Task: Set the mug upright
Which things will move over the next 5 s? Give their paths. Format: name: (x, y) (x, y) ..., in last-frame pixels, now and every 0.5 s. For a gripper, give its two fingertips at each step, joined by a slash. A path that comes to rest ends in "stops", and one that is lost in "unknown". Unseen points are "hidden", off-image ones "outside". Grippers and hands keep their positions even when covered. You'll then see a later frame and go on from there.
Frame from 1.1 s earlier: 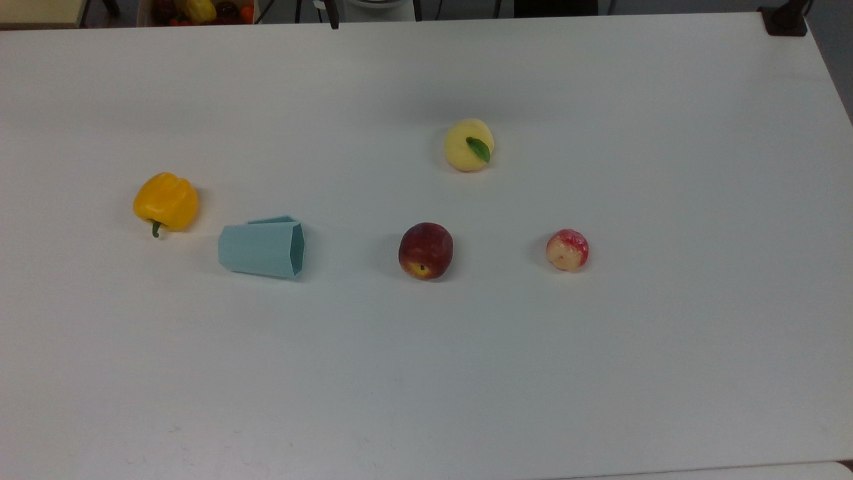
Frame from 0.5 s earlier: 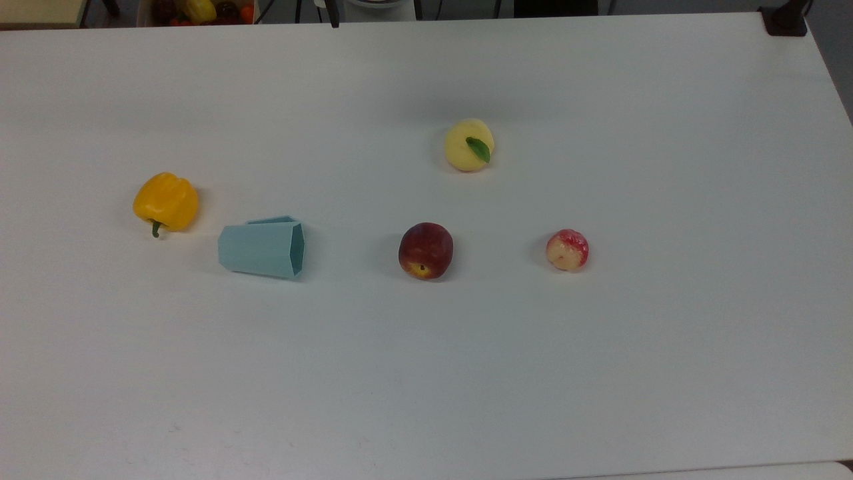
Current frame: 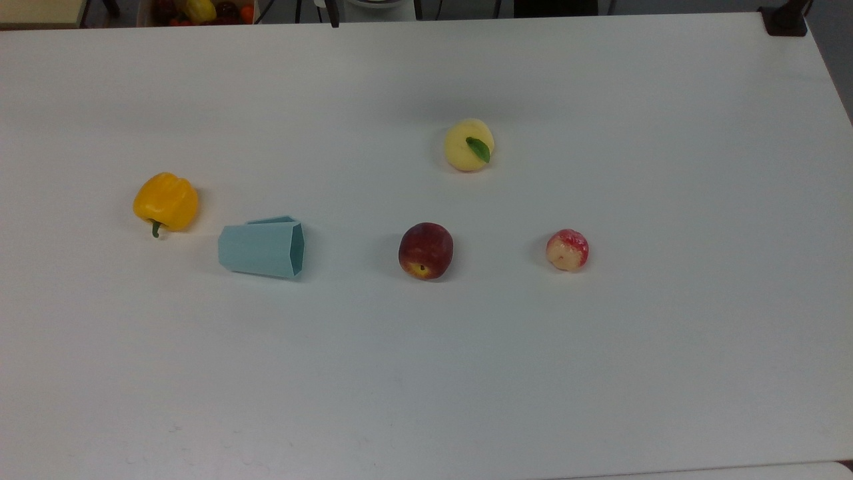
gripper: (340, 24)/(416, 18) (334, 23)/(410, 17) (331, 23)/(407, 17) (335, 22)/(411, 16) (304, 39)/(381, 36) (272, 80)/(349, 88) (255, 150)/(327, 173) (261, 192)/(326, 218) (265, 220)/(320, 252) (261, 231)/(310, 259) (242, 228)/(282, 251)

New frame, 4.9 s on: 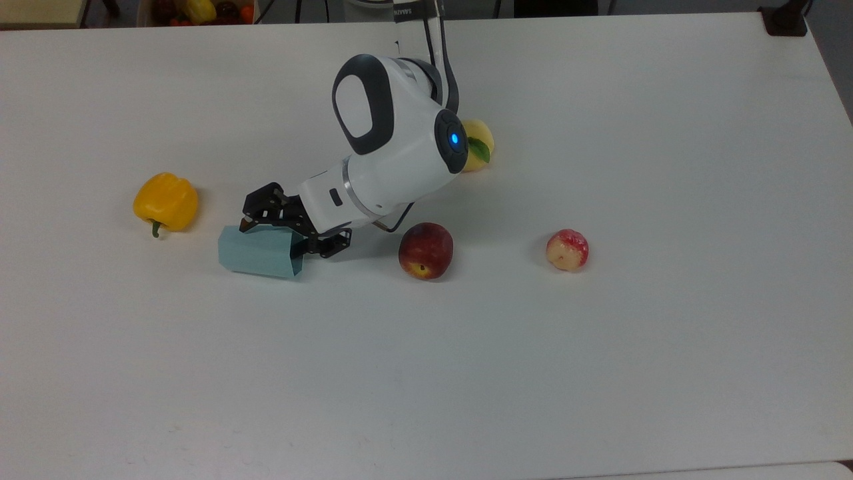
light blue hexagonal mug: (263, 248) (262, 249) (276, 232) (298, 203) (319, 125) (382, 121) (396, 152) (397, 159) (402, 165) stops
gripper: (245, 227)/(291, 253) (241, 231)/(256, 241) (249, 222)/(254, 224) (268, 206)/(274, 207) (293, 136)/(299, 135) (358, 136)/(363, 135) (374, 165)/(379, 164) (371, 172)/(383, 170) (344, 177)/(402, 170) (336, 113)/(403, 114) outside

